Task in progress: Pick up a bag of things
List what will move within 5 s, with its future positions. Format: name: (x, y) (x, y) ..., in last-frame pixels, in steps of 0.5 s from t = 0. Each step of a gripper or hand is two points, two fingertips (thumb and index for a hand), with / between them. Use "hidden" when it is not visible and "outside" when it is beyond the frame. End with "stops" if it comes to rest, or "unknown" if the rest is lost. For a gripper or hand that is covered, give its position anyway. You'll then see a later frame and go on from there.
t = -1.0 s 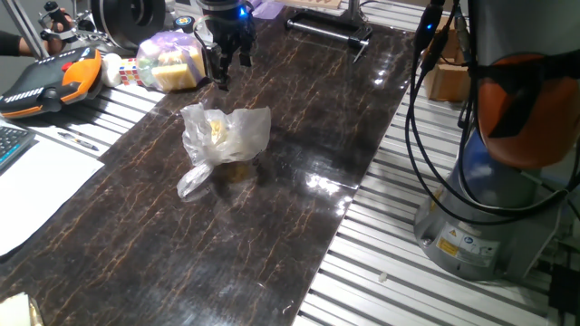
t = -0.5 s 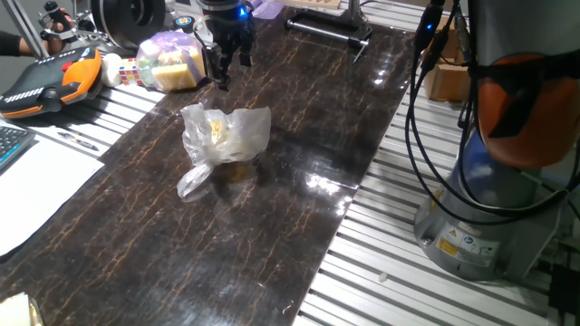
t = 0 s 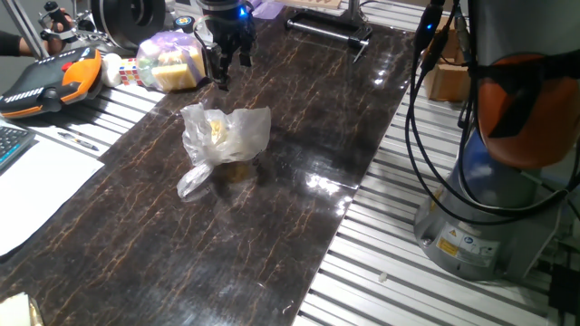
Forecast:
black two-finger gripper: (225, 90)/(246, 65) (230, 91)/(244, 71) (236, 87)/(242, 76) (237, 84)/(241, 77) (237, 84)/(241, 78) (236, 85)/(242, 80) (232, 86)/(241, 81) (208, 97)/(230, 90) (185, 108)/(221, 99) (181, 119)/(222, 110) (187, 130)/(227, 120)
operator's hand: (56, 25)/(69, 17) (56, 25)/(69, 17) (56, 25)/(69, 17) (56, 24)/(69, 16) (51, 20)/(65, 13) (36, 12)/(49, 6) outside outside (30, 12)/(48, 11) (32, 16)/(50, 17) (34, 19)/(52, 22)

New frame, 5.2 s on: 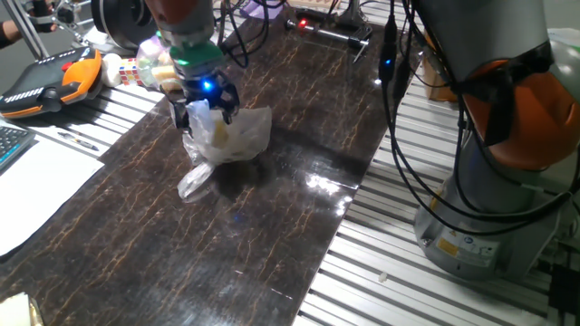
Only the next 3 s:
translucent plastic bag with yellow contents: (224, 141) (225, 144) (225, 146) (224, 144) (220, 134) (218, 116) (218, 103)
black two-finger gripper: (189, 134)/(228, 123) (197, 138)/(224, 130) (205, 142)/(220, 137) (206, 139)/(217, 136) (204, 127)/(214, 125) (201, 108)/(211, 105) (200, 95)/(210, 92)
operator's hand: (34, 20)/(53, 24) (35, 20)/(54, 19) (36, 20)/(54, 13) (35, 18)/(53, 9) (30, 12)/(48, 8) outside outside

